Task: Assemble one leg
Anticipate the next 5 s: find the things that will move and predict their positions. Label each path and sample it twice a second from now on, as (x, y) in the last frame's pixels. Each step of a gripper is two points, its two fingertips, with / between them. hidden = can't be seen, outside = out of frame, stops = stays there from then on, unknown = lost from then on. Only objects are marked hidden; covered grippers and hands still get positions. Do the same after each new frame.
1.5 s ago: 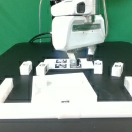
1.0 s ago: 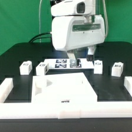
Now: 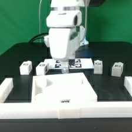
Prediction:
white square tabletop: (62, 89) (62, 89) (62, 89) (62, 89) (62, 88) (61, 88) (84, 88) (90, 88) (96, 89) (102, 89) (102, 89)
gripper: (67, 72)/(71, 66) (70, 76)/(71, 69) (61, 78)/(59, 70) (64, 83)/(61, 75) (62, 80)/(62, 78) (62, 79)/(62, 79) (82, 79)/(82, 79) (102, 80)/(101, 79) (102, 83)/(99, 77) (103, 84)/(99, 76) (102, 80)/(98, 72)

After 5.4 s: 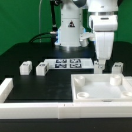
gripper: (102, 68)/(100, 62) (98, 69)/(104, 63) (98, 67)/(115, 63) (106, 65)/(126, 64) (108, 64)/(126, 65) (105, 64)/(124, 65) (103, 62)/(122, 63) (108, 61)/(127, 62) (109, 65)/(127, 66) (113, 66)/(124, 67) (114, 66)/(122, 67)

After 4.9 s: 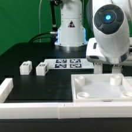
white table leg with marker tags: (117, 69) (115, 64) (118, 59) (119, 55) (120, 53) (124, 53) (125, 55) (125, 60) (126, 66) (127, 71) (126, 75)
gripper: (114, 66)/(122, 67) (113, 62)/(121, 62) (114, 51)/(123, 51) (115, 54)/(124, 54) (114, 55)/(124, 54) (119, 54)/(129, 52) (117, 56)/(128, 55) (117, 58)/(128, 57) (120, 66)/(131, 64) (119, 74)/(130, 72) (118, 77)/(128, 76)

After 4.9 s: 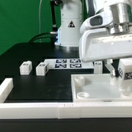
white square tabletop: (102, 89) (102, 89) (102, 89) (102, 89) (99, 88) (98, 87) stops
white table leg with marker tags: (126, 74) (127, 75) (128, 76) (129, 77) (126, 80) (124, 81) stops
gripper: (119, 75)/(130, 73) (120, 78)/(131, 77) (120, 78)/(131, 77) (121, 79)/outside (117, 83)/(128, 81) (116, 84)/(126, 83) (109, 85)/outside (109, 78)/outside (112, 75)/outside (110, 78)/outside (115, 78)/(130, 73)

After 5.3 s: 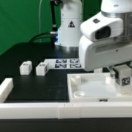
white square tabletop: (98, 88) (100, 87) (103, 89) stops
white table leg with marker tags: (123, 81) (123, 81) (128, 82) (128, 82) (127, 82) (127, 82) (127, 82) (128, 82) (128, 83) stops
gripper: (117, 77)/(128, 74) (117, 77)/(129, 76) (124, 76)/outside (123, 75)/outside (117, 76)/outside (118, 81)/outside (122, 80)/outside (123, 78)/outside (124, 77)/outside (125, 77)/outside (118, 76)/outside

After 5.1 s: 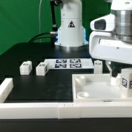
gripper: (117, 77)/outside (116, 80)/outside (120, 81)/outside (123, 80)/outside (124, 79)/outside (126, 78)/outside (126, 78)/outside (117, 79)/outside (117, 81)/outside (120, 82)/outside (122, 81)/outside

